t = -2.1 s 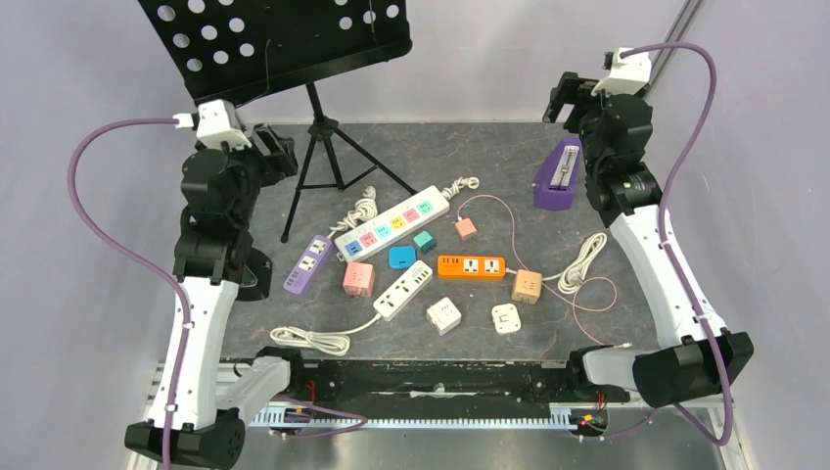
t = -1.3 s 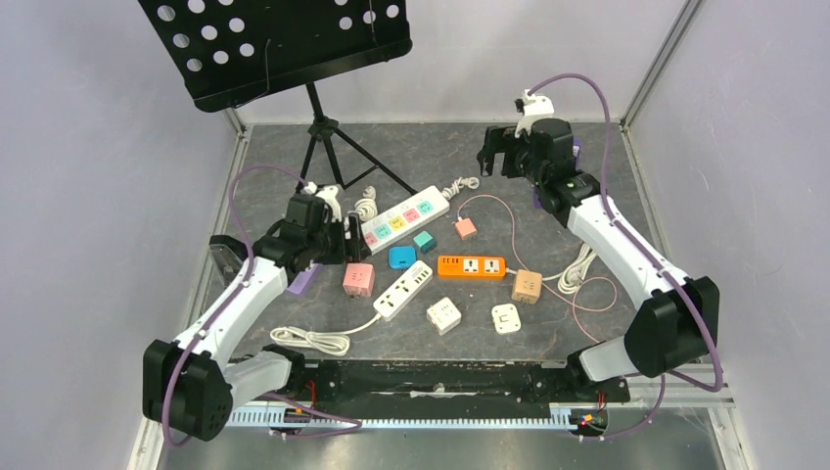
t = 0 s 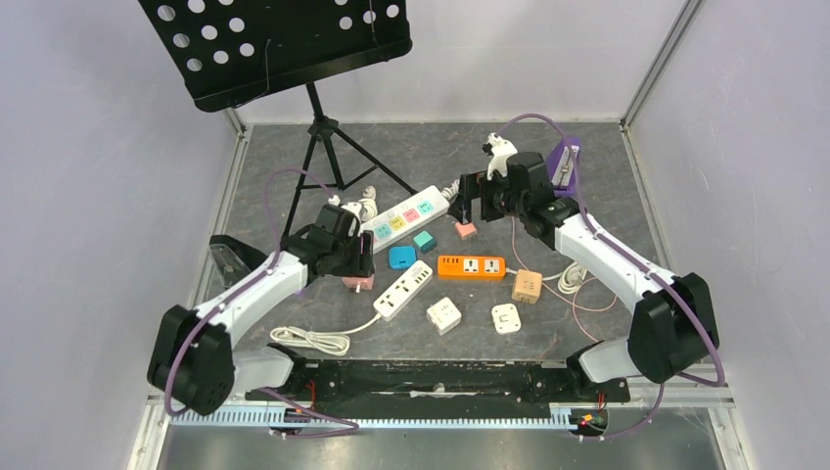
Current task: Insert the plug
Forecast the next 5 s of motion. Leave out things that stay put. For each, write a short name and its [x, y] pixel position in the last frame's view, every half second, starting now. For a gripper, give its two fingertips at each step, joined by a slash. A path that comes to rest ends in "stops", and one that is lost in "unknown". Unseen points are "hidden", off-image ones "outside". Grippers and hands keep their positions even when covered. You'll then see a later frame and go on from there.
pink cube plug adapter: [358, 275] [382, 245] [391, 227] [397, 215] [410, 197] [428, 188] [429, 196] stops
robot's left gripper: [350, 268]/[372, 270] [371, 229]/[390, 242] [386, 212]/[401, 234] [388, 209]/[402, 232] [372, 205]/[395, 228] [345, 201]/[380, 213] [347, 205]/[381, 213] [344, 205]/[379, 212] stops
robot's right gripper: [450, 211]/[480, 202] [405, 217]/[429, 199] [387, 228]/[410, 210] [385, 223]/[400, 214] [407, 188]/[427, 178] [419, 193]/[438, 182] [420, 201]/[438, 191] stops

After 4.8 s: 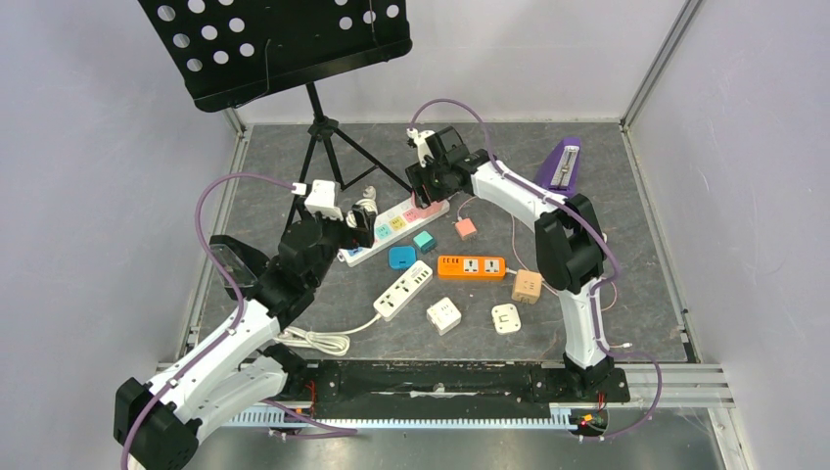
robot's left gripper: [338, 207]/[373, 212] [339, 209]/[373, 213] [338, 210]/[373, 213] [339, 211]/[373, 214] [338, 214]/[372, 217] [337, 216]/[371, 218] [335, 216]/[369, 218] [335, 218]/[369, 220] [334, 221]/[368, 222] [333, 231]/[366, 231] [331, 248]/[363, 243]

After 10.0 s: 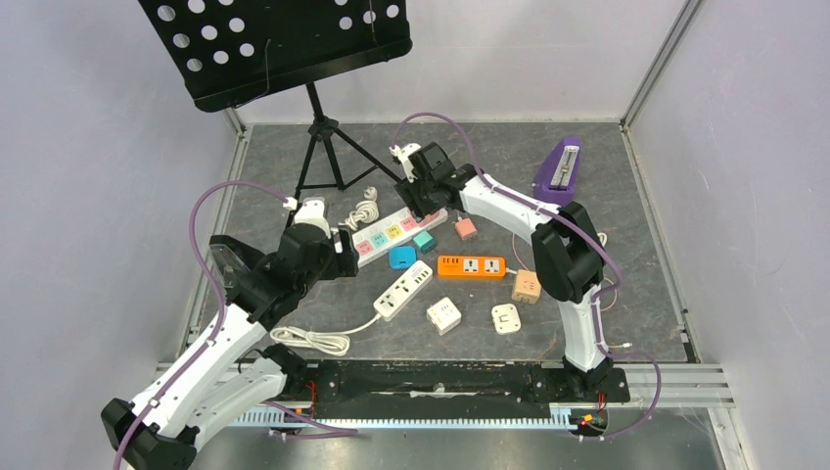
white cube plug adapter: [444, 316] [444, 316] [444, 316] [444, 316] [444, 316] [444, 316] [441, 313] [434, 288] [429, 291] [426, 282] [419, 271]
robot's left gripper: [323, 255]/[356, 253] [323, 255]/[356, 253] [323, 255]/[356, 253] [321, 254]/[356, 253] [324, 254]/[360, 254] [338, 268]/[370, 268] [345, 272]/[376, 270] [381, 251]/[406, 259] [402, 262]/[422, 267] [412, 273]/[430, 262] [412, 276]/[429, 264]
robot's right gripper: [416, 213]/[434, 200] [417, 216]/[435, 203] [415, 220]/[433, 208] [413, 215]/[434, 202] [437, 234]/[469, 213] [440, 326]/[463, 297] [439, 322]/[455, 305] [434, 292]/[448, 281] [432, 301]/[436, 281] [423, 284]/[423, 259] [417, 280]/[416, 254]

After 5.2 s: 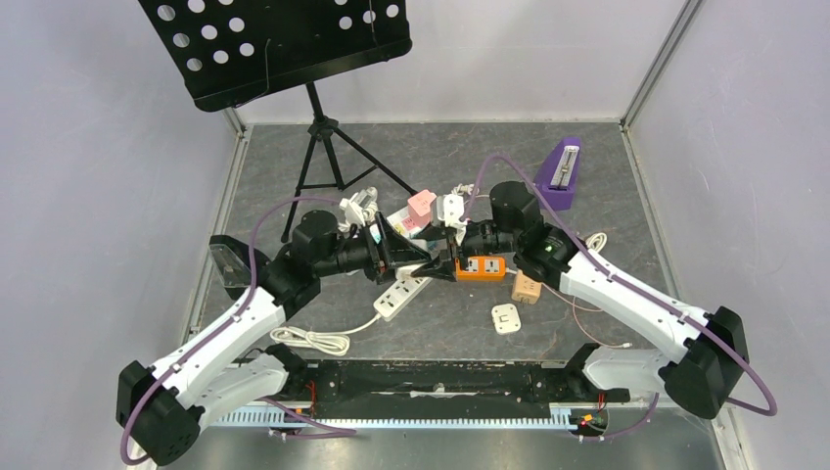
white cube plug adapter: [414, 264] [411, 249] [402, 229] [397, 222] [390, 219] [399, 218] [413, 216] [411, 233] stops
robot's left gripper: [418, 268]/[429, 256] [421, 254]/[426, 240] [410, 228]/[411, 211] [406, 224]/[407, 206] [400, 223]/[400, 206] [396, 229]/[396, 209] [373, 222]/[389, 216] [366, 221]/[388, 227] [370, 231]/[388, 255] [394, 220]/[409, 254] [405, 221]/[420, 256]
robot's right gripper: [413, 271]/[411, 243] [412, 264]/[423, 221] [393, 249]/[421, 217] [371, 239]/[405, 214] [366, 225]/[403, 204] [373, 224]/[400, 208] [408, 215]/[430, 194] [407, 249]/[424, 227] [410, 243]/[427, 223] [406, 245]/[423, 227] [401, 243]/[417, 227]

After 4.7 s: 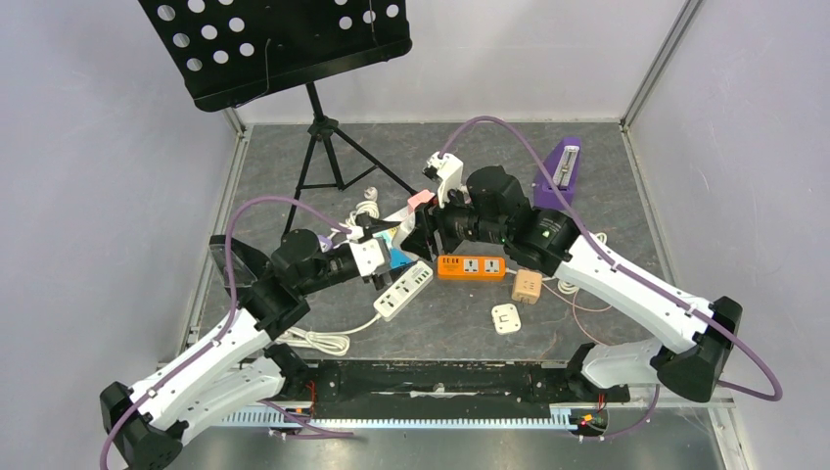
robot's left gripper: [403, 224]/[416, 260] [403, 219]/[419, 249] [404, 220]/[421, 245] [400, 218]/[417, 242] [339, 218]/[369, 229] [303, 231]/[335, 236] stops
robot's right gripper: [403, 244]/[419, 228] [399, 237]/[416, 221] [400, 233]/[418, 219] [397, 229]/[414, 216] [397, 226]/[417, 213] [386, 229]/[405, 216] [384, 224]/[402, 211] [386, 222]/[403, 209] [387, 225]/[405, 212] stops

